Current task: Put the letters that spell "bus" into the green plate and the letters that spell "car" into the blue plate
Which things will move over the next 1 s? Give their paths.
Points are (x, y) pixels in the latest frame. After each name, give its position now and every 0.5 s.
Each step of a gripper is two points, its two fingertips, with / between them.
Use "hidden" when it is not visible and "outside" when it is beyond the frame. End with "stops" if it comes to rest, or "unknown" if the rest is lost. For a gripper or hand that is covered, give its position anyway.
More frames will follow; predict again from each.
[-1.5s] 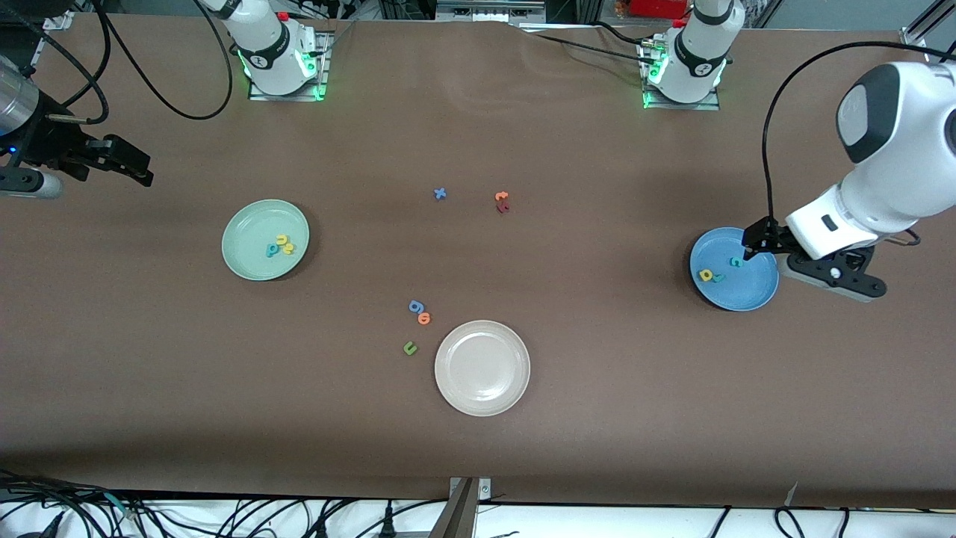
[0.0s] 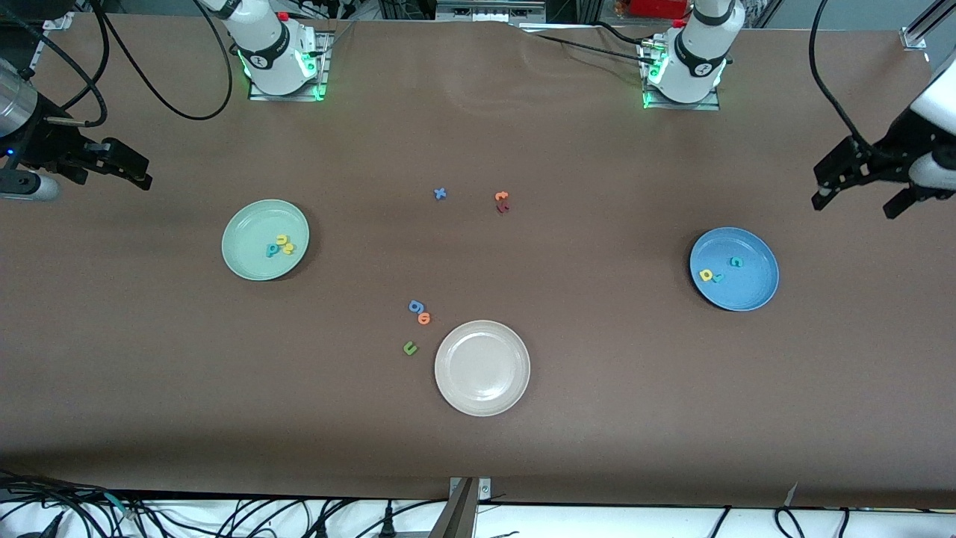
robot's left gripper: (816, 206)/(882, 213) (786, 157)/(848, 160) (781, 160)/(840, 161)

